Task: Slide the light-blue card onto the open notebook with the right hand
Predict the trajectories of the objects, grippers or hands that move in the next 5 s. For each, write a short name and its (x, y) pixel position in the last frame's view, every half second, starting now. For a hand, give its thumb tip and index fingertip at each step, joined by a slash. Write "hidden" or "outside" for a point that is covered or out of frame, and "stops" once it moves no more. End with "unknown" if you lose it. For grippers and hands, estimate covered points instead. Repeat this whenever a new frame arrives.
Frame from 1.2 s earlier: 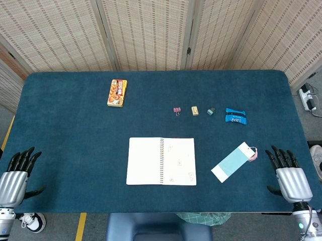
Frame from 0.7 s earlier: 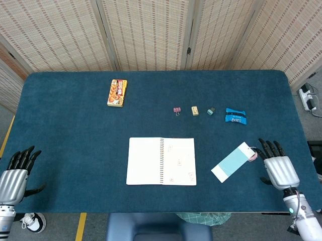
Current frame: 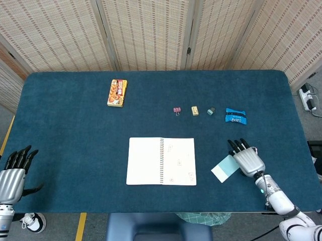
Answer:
light-blue card with pink tassel: (233, 162) (233, 162) (231, 160) (214, 154) (185, 151) (175, 158) (172, 160) stops
right hand: (229, 152)/(228, 140) (226, 152)/(224, 140) (223, 150)/(221, 137) (205, 147)/(200, 133) (173, 147)/(164, 136) (164, 157)/(152, 148) (160, 161)/(148, 152) (159, 161)/(148, 153) (160, 160)/(148, 152) (158, 160)/(148, 152) (160, 156)/(153, 148)

